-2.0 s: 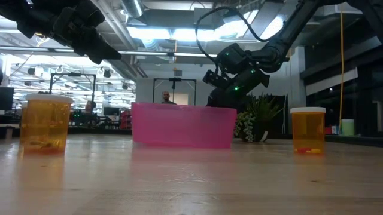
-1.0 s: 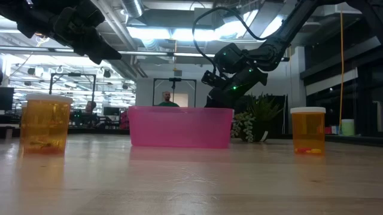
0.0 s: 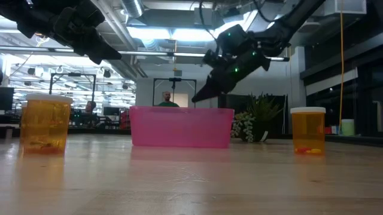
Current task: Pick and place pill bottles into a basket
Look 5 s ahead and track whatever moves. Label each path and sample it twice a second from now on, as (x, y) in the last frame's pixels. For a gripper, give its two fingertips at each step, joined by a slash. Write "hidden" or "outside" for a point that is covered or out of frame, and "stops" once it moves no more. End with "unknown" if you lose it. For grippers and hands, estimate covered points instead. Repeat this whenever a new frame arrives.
robot's left gripper: (120, 57)/(120, 57) (120, 57)/(120, 56) (122, 60)/(120, 57) (124, 61)/(119, 54) (125, 56)/(121, 44) (127, 49)/(125, 38) (118, 36)/(110, 19) (76, 59)/(73, 44) (12, 65)/(9, 48) outside outside
robot's right gripper: (191, 100)/(192, 99) (208, 57)/(208, 59) (237, 67)/(237, 67) (241, 72)/(241, 73) (241, 72)/(241, 73) (241, 73)/(241, 73) (241, 73)/(241, 74) (242, 74)/(242, 74) (242, 69)/(242, 70) (244, 67)/(243, 67) (243, 65)/(243, 66)

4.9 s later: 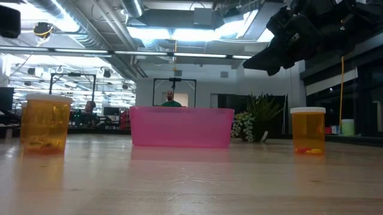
orange pill bottle: (36, 125) (36, 125) (36, 125) (36, 125) (38, 125) (38, 125) (38, 124) (40, 114) (57, 66) (94, 28) (127, 15)
robot's left gripper: outside outside (17, 98)/(27, 100) (19, 113)/(30, 116) (37, 115)/(49, 118) (41, 117)/(54, 119) (42, 117)/(52, 119) (44, 111)/(52, 113) (65, 65)/(69, 60) (98, 31)/(100, 26) (134, 17)/(134, 10)

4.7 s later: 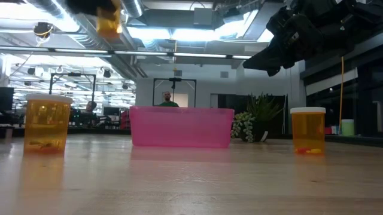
orange pill bottle: (109, 17) (139, 14) (150, 30) (160, 49) (165, 70) (166, 89) (168, 109) hidden hidden hidden hidden
robot's left gripper: (116, 20)/(116, 12) (145, 16)/(142, 8) (155, 26)/(151, 19) (169, 54)/(165, 48) (167, 70)/(163, 64) (167, 77)/(165, 73) (173, 104)/(172, 101) (173, 118)/(172, 117) stops

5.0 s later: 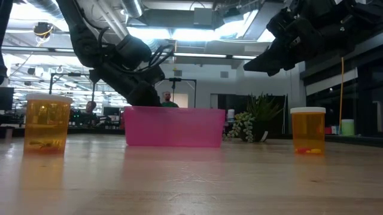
robot's left gripper: (172, 121)/(172, 120) (166, 112)/(166, 111) (165, 114)/(165, 113) (160, 117)/(160, 116) (158, 87)/(158, 84) (132, 53)/(125, 45) (107, 50)/(106, 50) (110, 59)/(110, 59) (118, 57)/(118, 57) stops
robot's right gripper: (244, 68)/(243, 68) (244, 68)/(243, 69) (244, 68)/(243, 69) (244, 68)/(243, 69) (244, 68)/(243, 69) (246, 73)/(246, 73) (247, 73)/(246, 74) (279, 64)/(277, 65) (324, 56)/(323, 56) (374, 56)/(373, 57) (382, 76)/(380, 77)

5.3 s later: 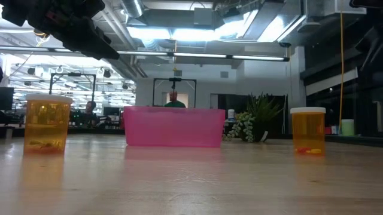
orange pill bottle: (308, 131) (308, 131) (308, 131) (308, 131) (308, 131) (308, 131) (308, 131) (308, 131) (307, 127) (300, 107) (282, 85)
robot's right gripper: (381, 68)/(371, 75) (381, 74)/(355, 88) (351, 106)/(337, 106) (334, 125)/(328, 123) (316, 126)/(315, 124) (302, 125)/(303, 123) (300, 125)/(302, 124) (301, 126)/(302, 124) (301, 125)/(302, 124) (296, 101)/(296, 104) (273, 57)/(272, 64)

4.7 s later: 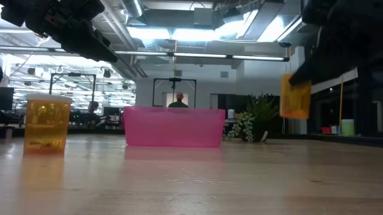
orange pill bottle: (296, 96) (272, 78) (249, 61) (225, 44) (202, 60) (193, 81) (191, 102) (190, 113) (190, 121) hidden hidden
robot's right gripper: (290, 86)/(289, 90) (260, 44)/(259, 54) (238, 37)/(237, 47) (223, 34)/(222, 42) (199, 48)/(199, 54) (191, 71)/(191, 74) (188, 98)/(189, 99) (186, 107)/(187, 107) (186, 115)/(187, 115) stops

